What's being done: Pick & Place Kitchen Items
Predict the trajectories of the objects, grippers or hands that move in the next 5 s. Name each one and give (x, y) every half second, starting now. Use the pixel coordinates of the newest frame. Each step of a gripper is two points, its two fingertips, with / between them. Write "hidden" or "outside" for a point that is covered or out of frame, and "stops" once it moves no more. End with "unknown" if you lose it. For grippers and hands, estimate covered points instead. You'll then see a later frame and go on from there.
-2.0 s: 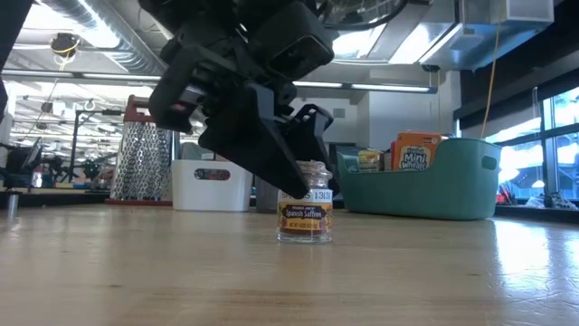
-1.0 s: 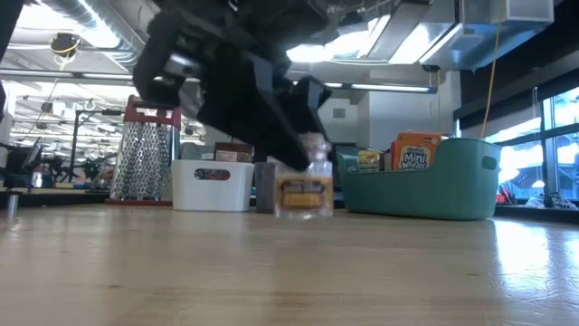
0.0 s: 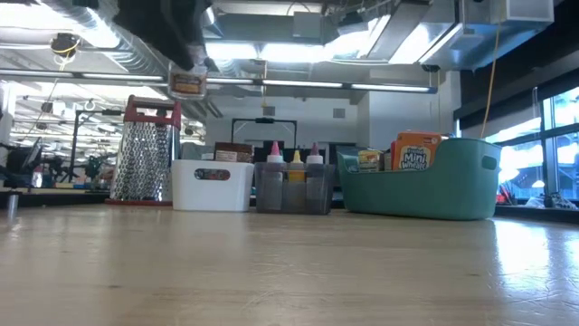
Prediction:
small glass saffron jar: (187, 72) (190, 103) (194, 134) (198, 160) (203, 165) (207, 169) (208, 169) (209, 170) stops
robot's left gripper: (208, 67)/(193, 68) (180, 108)/(173, 111) (208, 115)/(208, 116) (207, 153)/(209, 156) (211, 163)/(213, 165) (210, 166)/(212, 168) (210, 166)/(212, 169) stops

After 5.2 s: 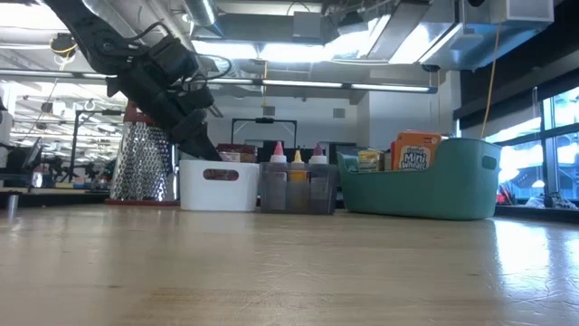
robot's left gripper: (211, 170)/(216, 171) (212, 169)/(217, 169) (221, 132)/(229, 127) (234, 104)/(238, 87) (235, 37)/(220, 2) (214, 37)/(198, 5) (166, 5)/outside (68, 47)/outside outside outside outside
robot's right gripper: outside outside outside outside outside outside/(377, 2) (359, 16)/(354, 26) (363, 11)/(352, 28) (362, 12)/(351, 27) (355, 20)/(347, 33) (351, 19)/(345, 32)

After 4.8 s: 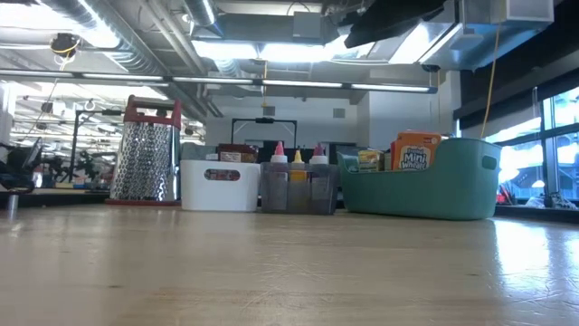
robot's right gripper: (351, 19)/(345, 32) (350, 17)/(344, 31) (350, 17)/(344, 31) (350, 17)/(344, 31) (349, 22)/(344, 35) (353, 19)/(345, 37) (358, 26)/(349, 43) stops

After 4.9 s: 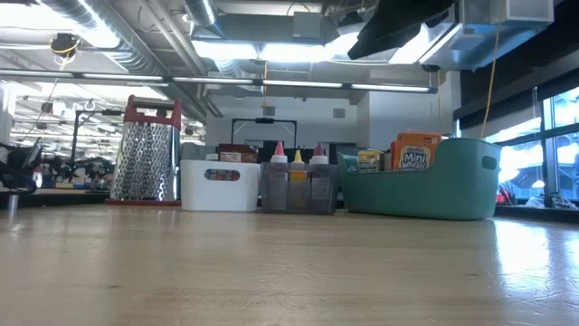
blue squeeze bottle: hidden hidden hidden hidden hidden (78, 26) (172, 60) (266, 93) (282, 103) (298, 107) (300, 113)
robot's left gripper: outside outside outside outside outside (137, 36)/(111, 23) (236, 80)/(226, 76) (272, 99)/(269, 96) (287, 107)/(284, 104) (302, 111)/(300, 108) (305, 117)/(304, 114)
robot's right gripper: (358, 26)/(349, 43) (358, 26)/(349, 43) (358, 27)/(350, 44) (358, 27)/(350, 44) (358, 26)/(349, 43) outside/(352, 16) outside outside outside outside outside

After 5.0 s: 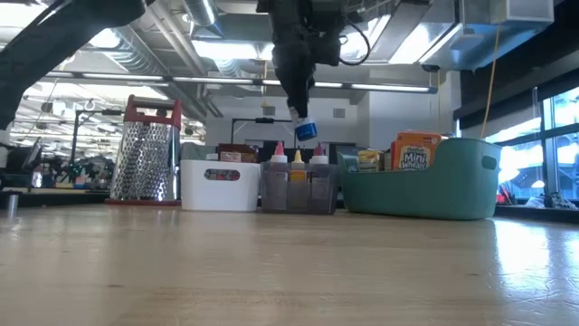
blue squeeze bottle: (300, 113) (299, 124) (297, 135) (297, 139) (297, 155) (298, 168) (300, 178) stops
robot's left gripper: (305, 117)/(304, 114) (300, 132)/(298, 130) (300, 145)/(298, 143) (303, 145)/(302, 144) (299, 151)/(298, 151) (296, 166)/(295, 167) (299, 183)/(298, 184) (302, 184)/(301, 186) (302, 183)/(301, 186) (300, 173)/(300, 176) (297, 116)/(292, 121)

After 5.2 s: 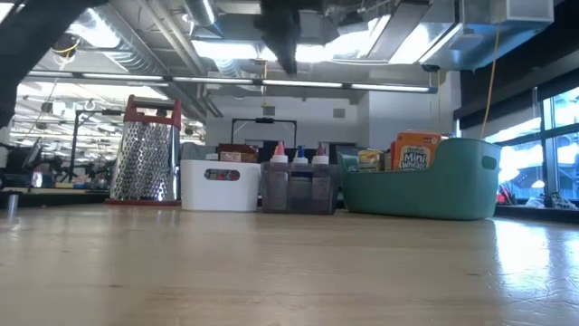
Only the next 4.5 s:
robot's left gripper: (294, 78)/(290, 80) (254, 49)/(252, 44) (180, 59)/(180, 59) (145, 56)/(145, 56) (141, 2)/(141, 2) (146, 31)/(146, 31) (135, 53)/(135, 52) (128, 60)/(127, 60) (110, 34)/(109, 33) (102, 44)/(102, 44)
robot's right gripper: outside outside outside outside outside (550, 25)/(549, 26) (506, 56)/(505, 56) (503, 47)/(503, 47) (492, 69)/(492, 69) (484, 82)/(484, 82)

